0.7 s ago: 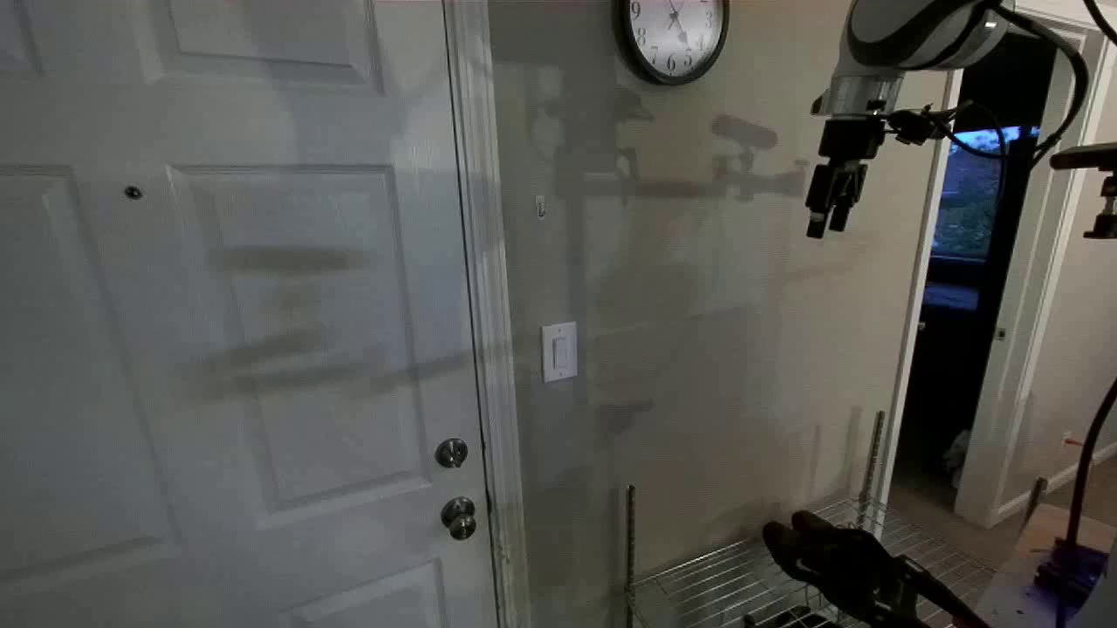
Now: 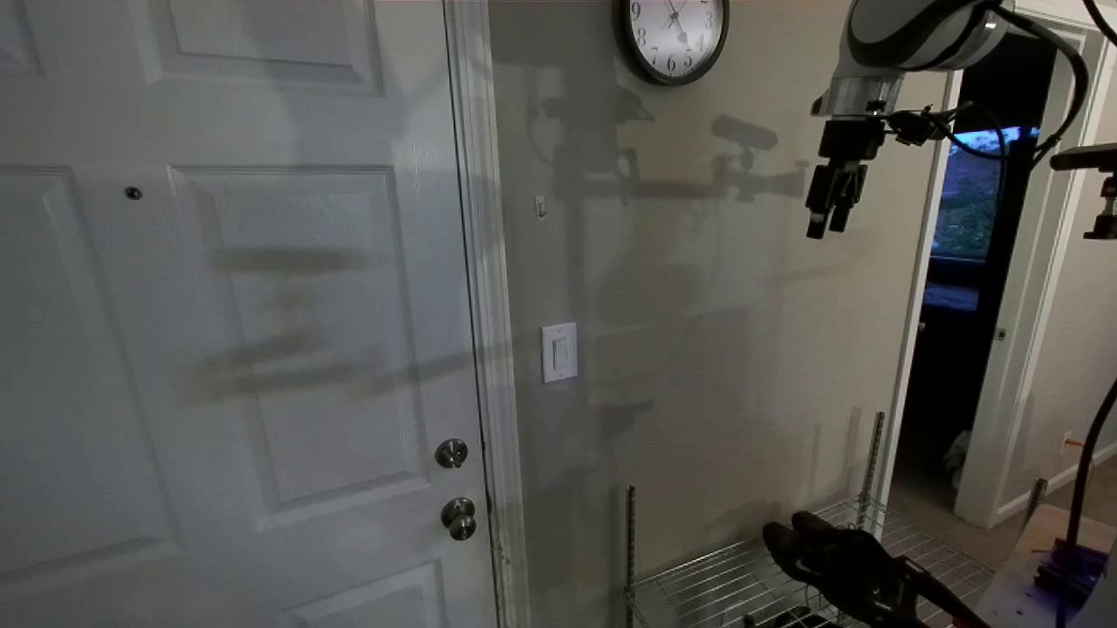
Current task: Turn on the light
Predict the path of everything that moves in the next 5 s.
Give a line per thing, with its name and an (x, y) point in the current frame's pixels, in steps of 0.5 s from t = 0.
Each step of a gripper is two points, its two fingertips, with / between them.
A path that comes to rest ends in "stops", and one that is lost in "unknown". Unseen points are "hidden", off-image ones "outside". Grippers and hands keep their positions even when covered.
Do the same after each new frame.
gripper: (837, 232)/(815, 238) (837, 232)/(815, 238) (823, 250)/(803, 257) (774, 316)/(759, 322) (737, 355)/(725, 369) (736, 357)/(724, 371) (705, 386)/(690, 408) (651, 416)/(627, 440) (625, 405)/(594, 422) (598, 386)/(563, 400) (580, 388)/(559, 395)

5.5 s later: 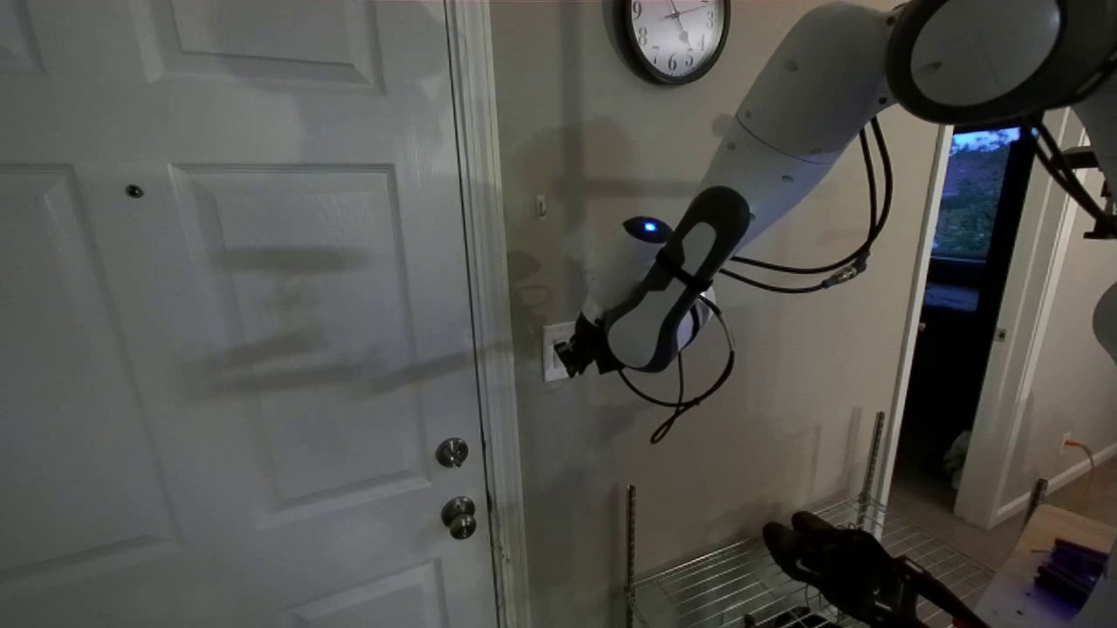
gripper: (578, 371)/(571, 373) (590, 412)/(565, 422) (623, 402)/(586, 414) (587, 393)/(558, 402) (562, 382)/(552, 385) (560, 367)/(560, 367) (560, 367)/(559, 367) (564, 363)/(564, 363) (561, 353)/(560, 353) stops

